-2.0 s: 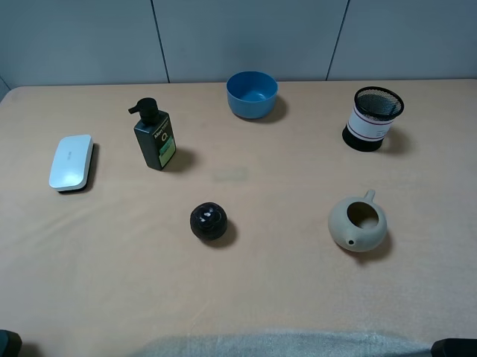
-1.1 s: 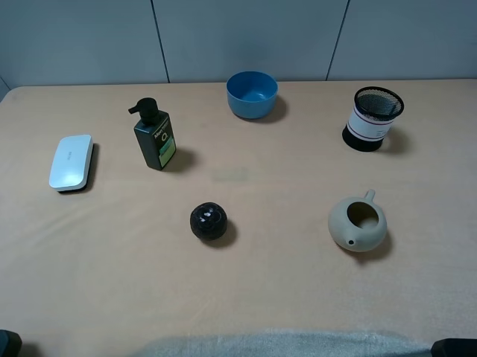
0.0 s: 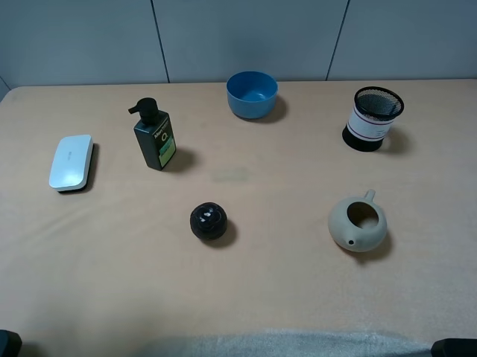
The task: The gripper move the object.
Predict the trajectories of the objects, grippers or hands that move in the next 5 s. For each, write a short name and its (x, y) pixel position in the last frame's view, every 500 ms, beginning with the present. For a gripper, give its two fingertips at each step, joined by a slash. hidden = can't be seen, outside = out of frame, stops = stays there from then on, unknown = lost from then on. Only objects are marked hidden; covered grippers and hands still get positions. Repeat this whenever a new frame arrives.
white rectangular case: (72, 164) (72, 164) (72, 164) (72, 164) (72, 164) (72, 164) (71, 164) (71, 164) (69, 162) (59, 147) (47, 144)
black robot gripper: outside outside (0, 132)/(45, 135) (1, 140)/(64, 141) (23, 156)/(83, 152) (39, 168)/(94, 160) (44, 168)/(93, 163) (49, 166)/(91, 165) (51, 163)/(89, 165) (40, 148)/(79, 149) (25, 142)/(69, 145)

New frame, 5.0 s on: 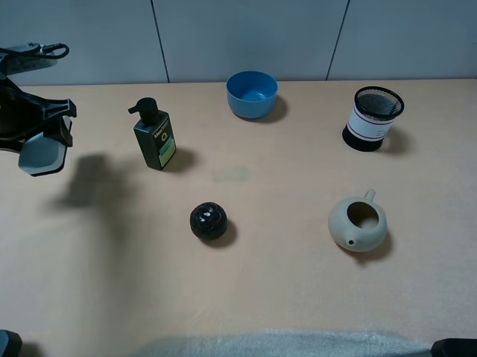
white rectangular case: (48, 144) (33, 138) (25, 139) (45, 147) (87, 156) (132, 166) (176, 175) (216, 196) (248, 213) (258, 222) (257, 229)
black robot gripper: (27, 143)/(70, 146) (10, 135)/(58, 140) (1, 135)/(52, 142) (22, 142)/(74, 152) (65, 151)/(116, 163) (110, 158)/(159, 173) (155, 165)/(203, 184) (196, 186)/(241, 209) (228, 203)/(270, 229) (238, 212)/(277, 237) (239, 218)/(276, 242)

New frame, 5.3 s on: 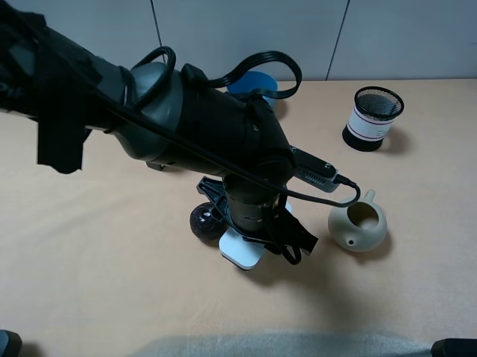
white rectangular case: (256, 231) (255, 236) (255, 240) stops
black robot gripper: (238, 220)/(275, 245) (232, 219)/(278, 247) (226, 219)/(281, 249) (223, 216)/(285, 249) (230, 205)/(293, 239) (238, 194)/(301, 229) (205, 146)/(280, 183) (143, 87)/(233, 129) (0, 22)/(112, 75) outside outside

